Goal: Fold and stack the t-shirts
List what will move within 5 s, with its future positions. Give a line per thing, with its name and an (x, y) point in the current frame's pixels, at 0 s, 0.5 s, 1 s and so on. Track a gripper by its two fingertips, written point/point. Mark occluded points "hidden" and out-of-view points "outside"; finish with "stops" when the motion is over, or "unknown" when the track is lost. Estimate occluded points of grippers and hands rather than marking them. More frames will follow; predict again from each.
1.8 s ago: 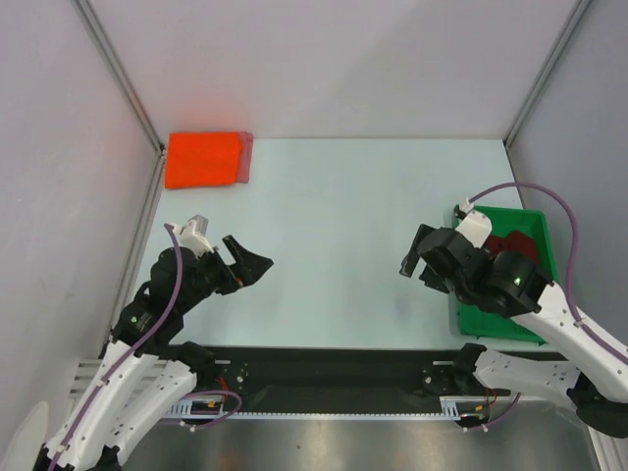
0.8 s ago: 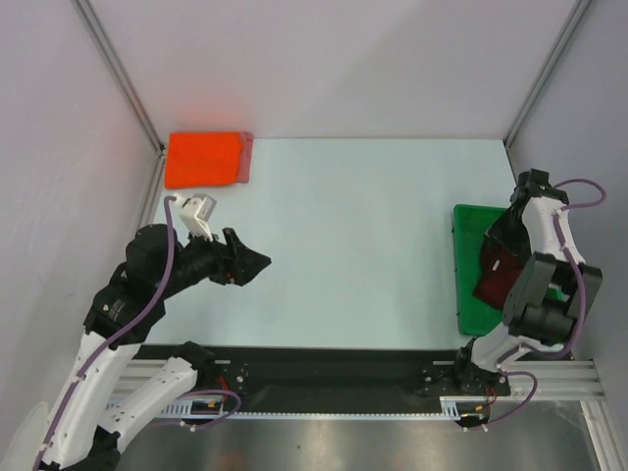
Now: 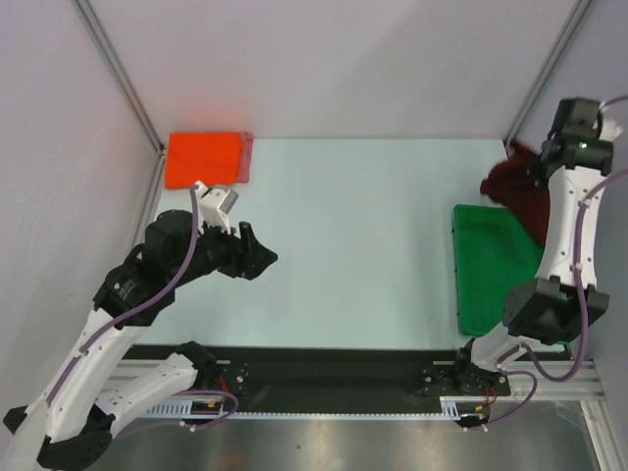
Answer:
dark red t-shirt: (528, 194) (378, 185) (322, 242) (310, 255) (310, 255) (310, 255) (320, 218) (332, 221) (334, 269) (313, 251) (311, 245)
robot's left gripper: (256, 247)/(277, 255) (226, 236)/(249, 243) (262, 259)/(280, 263) (284, 267)/(291, 269) (270, 261)/(282, 265) (279, 269)/(280, 269) (341, 169)/(341, 169) (320, 99)/(320, 99) (298, 157)/(298, 157) (282, 150)/(282, 150) (209, 164)/(209, 164)
robot's right gripper: (541, 182)/(542, 182) (363, 172)/(384, 179) (355, 239)/(373, 244) (373, 251)/(388, 255) (380, 254)/(394, 259) (380, 256)/(395, 261) (382, 251)/(396, 257) (381, 256)/(397, 263) (349, 280)/(376, 286) (320, 290)/(339, 286) (363, 201)/(363, 201)

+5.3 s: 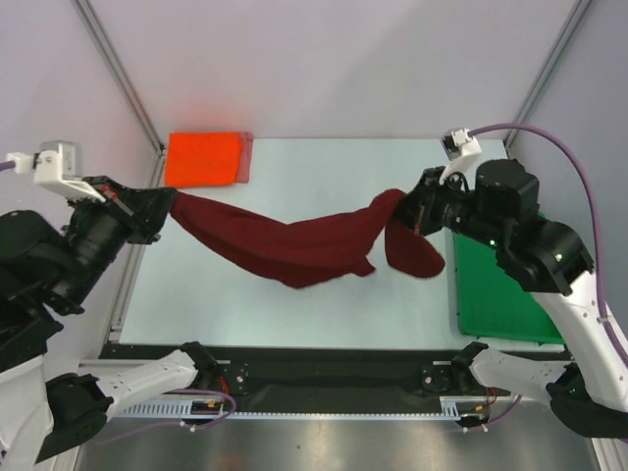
dark red t-shirt: (309, 241) (316, 265) (312, 271) (311, 273) (311, 273) (314, 277) (315, 281) (313, 286) (312, 289) (310, 289) (301, 286)
robot's left gripper: (177, 185)/(177, 185) (241, 202)/(247, 201) (245, 256)/(268, 255) (273, 306)/(293, 303) (282, 312)/(299, 308) (274, 297)/(274, 297) (243, 301)/(243, 301) (240, 309)/(253, 304) (240, 331)/(252, 325) (250, 314)/(250, 314) (230, 252)/(230, 252)
robot's right gripper: (385, 205)/(385, 205) (356, 215)/(375, 219) (359, 279)/(381, 278) (350, 282)/(375, 284) (357, 276)/(368, 278) (385, 268)/(385, 268) (409, 233)/(426, 235) (410, 287)/(428, 291) (402, 290)/(418, 293) (418, 295)/(429, 300) (416, 294)/(427, 299)

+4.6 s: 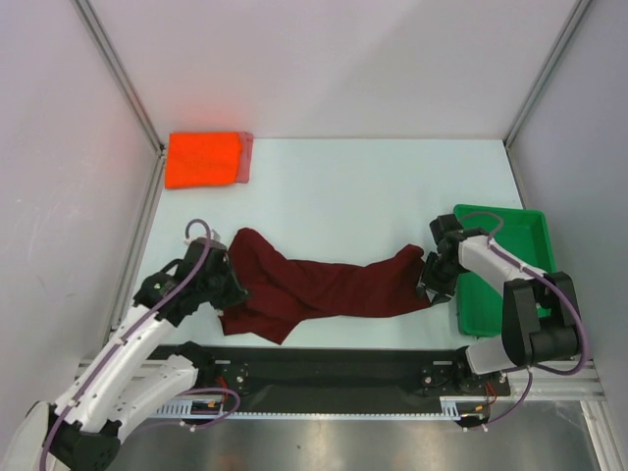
dark red t-shirt: (309, 289) (297, 285) (287, 283) (277, 281) (272, 280) (259, 281) (272, 291) (286, 300) (286, 300) (290, 298) (304, 291)
robot's left gripper: (248, 294)/(248, 294) (219, 239)/(219, 239) (218, 203)/(218, 203) (221, 208)/(221, 208) (209, 210)/(209, 210) (154, 209)/(154, 209) (203, 217)/(203, 217) (223, 227)/(223, 227) (223, 236)/(223, 236) (219, 241)/(219, 241) (219, 240)/(219, 240)
robot's right gripper: (419, 298)/(430, 303) (414, 289)/(426, 295) (383, 294)/(404, 300) (337, 286)/(362, 289) (336, 268)/(336, 268) (368, 265)/(368, 265) (364, 263)/(380, 268) (375, 310)/(395, 306) (368, 338)/(383, 337) (365, 307)/(365, 307) (375, 244)/(382, 246)

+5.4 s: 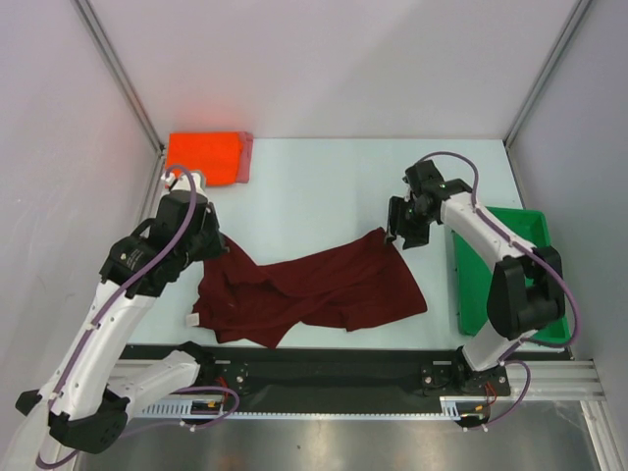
robot's left gripper: (222, 238)/(222, 238) (225, 236)/(225, 236) (226, 238)/(226, 238) (228, 239)/(228, 239) (228, 239)/(228, 239) (228, 239)/(228, 239) (229, 239)/(229, 239) (229, 238)/(229, 238) (228, 238)/(228, 238) (220, 237)/(220, 237) (176, 241)/(176, 241)
robot's right gripper: (386, 243)/(403, 247) (381, 262)/(385, 263) (353, 238)/(358, 240) (366, 246)/(376, 249) (373, 256)/(381, 260) (373, 254)/(381, 258) (374, 254)/(382, 260) (375, 257)/(381, 260) (376, 252)/(376, 252) (391, 216)/(391, 216) (438, 226)/(438, 226)

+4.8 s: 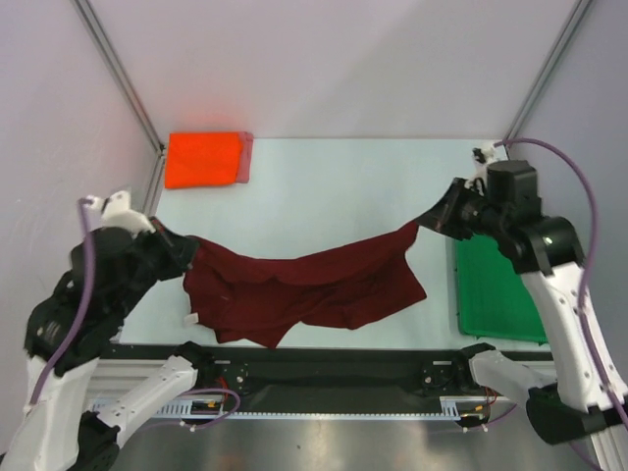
dark red t-shirt: (300, 288) (306, 275) (286, 157) (285, 124) (319, 198) (317, 234) (315, 240) (308, 247) (308, 248) (308, 249) (312, 222)
robot's left gripper: (197, 238)/(197, 238) (188, 188)/(188, 188) outside outside (236, 238)/(236, 238) (210, 300)/(210, 300) (199, 298)/(199, 298) (177, 300)/(177, 300) (187, 296)/(187, 296) (185, 299)/(185, 299) (185, 292)/(185, 292)
robot's right gripper: (419, 219)/(419, 219) (430, 175)/(430, 175) (424, 54)/(424, 54) (445, 71)/(445, 71) (417, 247)/(417, 247) (428, 313)/(428, 313) (432, 306)/(432, 306) (433, 310)/(433, 310) (428, 298)/(428, 298) (426, 310)/(426, 310) (424, 313)/(424, 313)

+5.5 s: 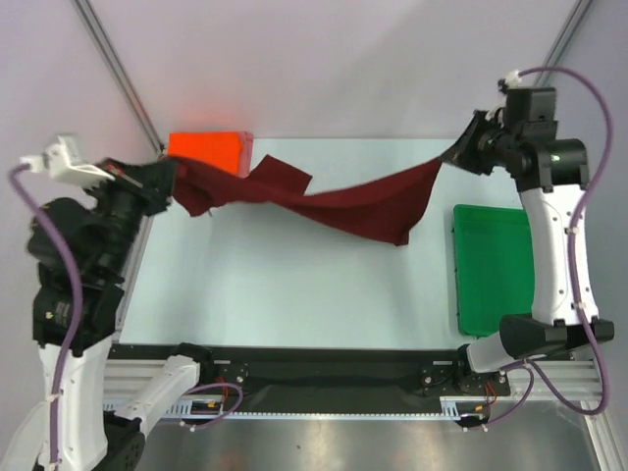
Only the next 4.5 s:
dark red t-shirt: (316, 196) (224, 194) (283, 223) (299, 120) (299, 88) (324, 199) (322, 232) (317, 241) (315, 240) (314, 233)
robot's left gripper: (170, 157)/(170, 157) outside outside outside outside (234, 214)/(234, 214) (191, 294)/(191, 294) (190, 310)/(190, 310) (191, 308)/(191, 308) (213, 247)/(213, 247)
robot's right gripper: (443, 157)/(443, 157) (521, 118)/(521, 118) (470, 27)/(470, 27) (458, 9)/(458, 9) (472, 74)/(472, 74) (423, 244)/(423, 244) (423, 316)/(423, 316) (424, 325)/(424, 325) (423, 320)/(423, 320) (420, 270)/(420, 270)

